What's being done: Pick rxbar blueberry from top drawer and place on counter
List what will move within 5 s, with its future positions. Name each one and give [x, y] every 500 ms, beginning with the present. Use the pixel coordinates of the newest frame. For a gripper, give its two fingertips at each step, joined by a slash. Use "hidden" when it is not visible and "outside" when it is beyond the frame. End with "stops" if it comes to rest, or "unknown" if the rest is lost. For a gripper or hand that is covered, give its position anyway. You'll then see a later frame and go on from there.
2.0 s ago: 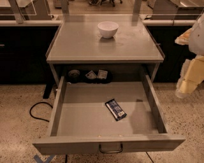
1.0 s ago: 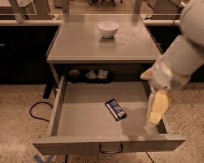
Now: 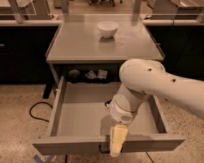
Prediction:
robot gripper with yellow fingers: [114, 155]/[107, 108] [107, 142]/[103, 98] [103, 131]/[105, 90] [101, 120]/[109, 82] [102, 113]/[113, 78] [105, 107]/[118, 76] [105, 106]/[119, 77] [106, 107]/[120, 80] [106, 107]/[120, 81] [108, 115]/[120, 91] [109, 119]/[120, 96]

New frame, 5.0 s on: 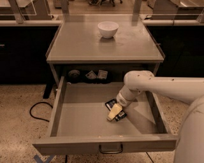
dark blue rxbar blueberry bar: [116, 110] [116, 110] [116, 110] [116, 110] [117, 108] [118, 104] [118, 103] [120, 93] [130, 68] [126, 56] [122, 50]
robot gripper with yellow fingers: [109, 119]/[120, 96] [109, 119]/[120, 96] [109, 118]/[120, 97] [110, 117]/[120, 97] [112, 113]/[121, 98] [116, 109]/[121, 100] [117, 108]/[121, 100] [118, 98]/[123, 91] [127, 74]/[134, 63] [124, 63]/[131, 51] [121, 56]/[127, 45]

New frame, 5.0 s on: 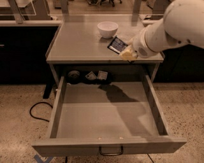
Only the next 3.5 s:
dark blue rxbar blueberry bar: [122, 50] [113, 35] [109, 29] [105, 31] [101, 41] [100, 47] [100, 47] [99, 49]
robot gripper with yellow fingers: [121, 56]/[127, 45] [111, 40]/[116, 31] [106, 34]/[112, 25] [103, 37]/[108, 28] [99, 46]/[103, 37] [99, 51]/[103, 43] [99, 51]/[102, 43] [99, 52]/[103, 42]

